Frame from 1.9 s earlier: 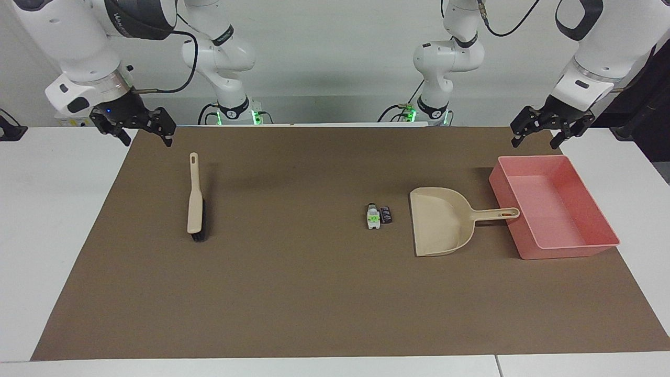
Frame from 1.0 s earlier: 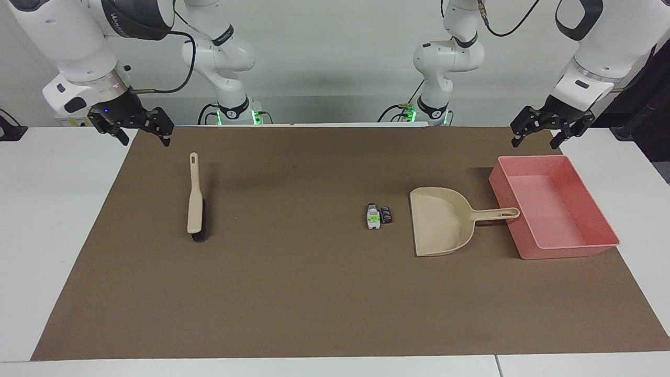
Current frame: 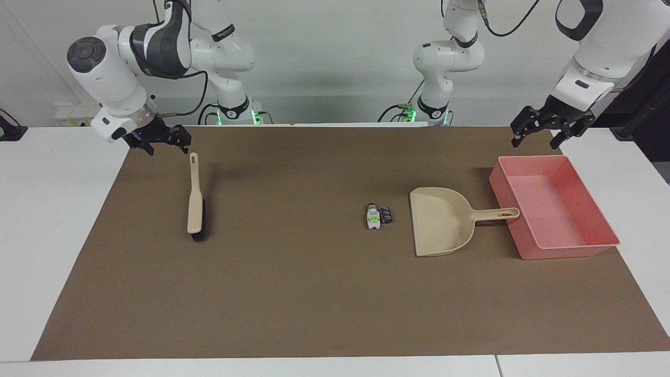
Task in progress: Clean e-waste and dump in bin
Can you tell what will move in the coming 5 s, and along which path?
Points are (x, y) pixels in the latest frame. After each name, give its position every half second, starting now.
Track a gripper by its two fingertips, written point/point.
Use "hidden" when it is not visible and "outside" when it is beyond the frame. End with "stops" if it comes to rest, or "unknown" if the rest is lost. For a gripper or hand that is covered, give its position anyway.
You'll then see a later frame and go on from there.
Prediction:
beige hand brush: (196, 201) (196, 201) (196, 201) (196, 201) (196, 201) (196, 201) (200, 200) (206, 200) (211, 199) (213, 199) (226, 198)
robot's left gripper: (518, 144)/(553, 145) (518, 144)/(553, 145) (516, 144)/(552, 145) (517, 145)/(554, 148) (529, 151)/(568, 165) (524, 165)/(551, 189) (510, 188)/(526, 214) (489, 198)/(500, 223) (481, 201)/(492, 225) (478, 206)/(486, 224) (478, 211)/(482, 220)
robot's right gripper: (153, 152)/(185, 151) (170, 168)/(199, 165) (181, 177)/(208, 172) (184, 177)/(209, 172) (186, 177)/(205, 173) (193, 176)/(200, 175) (190, 173)/(198, 171) (201, 169)/(210, 168) (203, 169)/(211, 168) (204, 169)/(212, 167) (215, 168)/(223, 167)

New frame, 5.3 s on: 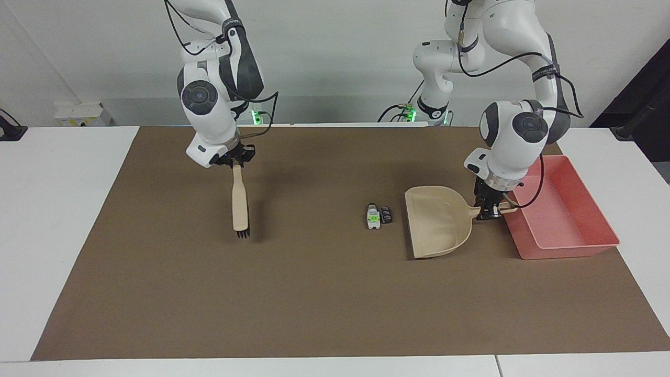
beige hand brush: (240, 197) (244, 196) (278, 194) (318, 200) (336, 201) (344, 201) (351, 200) (361, 198) (376, 195) (393, 193) (401, 194)
beige dustpan: (444, 220) (441, 216) (437, 210) stops
white and green electronic part: (373, 217) (373, 217) (373, 217) (373, 217) (373, 217) (373, 217) (373, 217) (376, 216) (387, 215) (403, 213) (412, 212)
small black battery: (386, 215) (386, 215) (386, 215) (386, 215) (386, 215) (386, 215) (386, 215) (388, 215) (397, 214) (420, 212) (430, 211)
robot's left gripper: (478, 210)/(481, 219) (474, 206)/(477, 215) (469, 200)/(472, 209) (469, 201)/(471, 209) (466, 199)/(468, 207) stops
robot's right gripper: (232, 167)/(240, 166) (239, 166)/(247, 165) (271, 166)/(279, 165) (311, 173)/(319, 172) (326, 175)/(333, 174) (336, 173)/(344, 173) (345, 174)/(352, 173) (351, 174)/(358, 173) (372, 171)/(379, 170) (391, 174)/(398, 174) (396, 175)/(404, 175)

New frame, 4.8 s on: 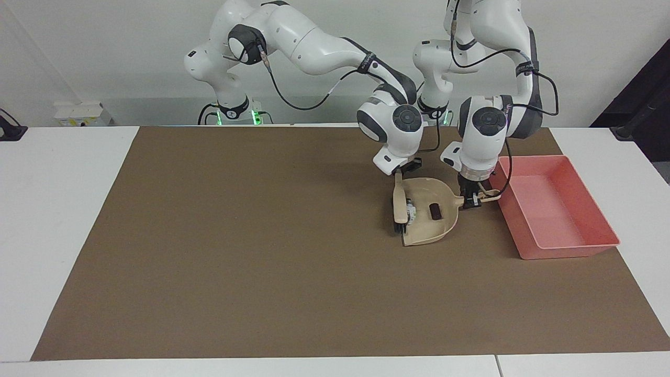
beige hand brush: (400, 194) (402, 195) (399, 196) (387, 196) (339, 195) (265, 190) (212, 193) (199, 192) stops
beige dustpan: (432, 209) (431, 209) (430, 208) (427, 207) (432, 203) (464, 191) (524, 180) (569, 178) (590, 184) (589, 188) (574, 166)
white and green electronic part: (410, 212) (413, 212) (410, 212) (406, 211) (412, 207) (445, 196) (510, 185) (555, 184) (570, 192) (529, 217) hidden
small black battery: (435, 212) (424, 211) (420, 210) (418, 210) (434, 207) (476, 197) (537, 185) (583, 180) (589, 185) hidden (531, 208)
robot's left gripper: (464, 199)/(467, 208) (462, 199)/(465, 207) (461, 199)/(464, 207) (457, 199)/(459, 207) (459, 199)/(462, 208) (492, 186)/(495, 195) (553, 171)/(559, 180) (611, 158)/(619, 166) (632, 163)/(639, 171) (634, 166)/(640, 175) (628, 138)/(634, 148)
robot's right gripper: (394, 174)/(401, 174) (401, 174)/(409, 174) (401, 173)/(408, 174) (392, 170)/(400, 171) (342, 166)/(350, 166) (262, 150)/(270, 150) (204, 158)/(212, 157) (201, 163)/(208, 162) (200, 165)/(207, 165) (200, 168)/(208, 168) (190, 169)/(215, 168)

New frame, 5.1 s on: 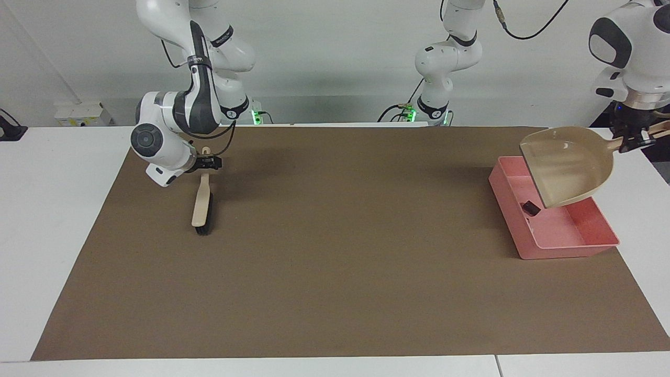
beige dustpan: (573, 163) (487, 183) (433, 200) (432, 207) stops
robot's left gripper: (616, 141)/(622, 150) (528, 170)/(531, 180) (465, 190)/(467, 198) (464, 196)/(467, 205) (472, 199)/(475, 207) (468, 198)/(471, 206) (459, 186)/(470, 209) (474, 169)/(499, 186) (482, 176)/(514, 179) (502, 162)/(537, 165) (520, 138)/(554, 139)
robot's right gripper: (189, 169)/(215, 168) (176, 170)/(206, 168) (150, 163)/(185, 162) (137, 151)/(173, 151) (131, 148)/(167, 149) (132, 148)/(168, 149) (127, 145)/(163, 147) (123, 140)/(159, 142) stops

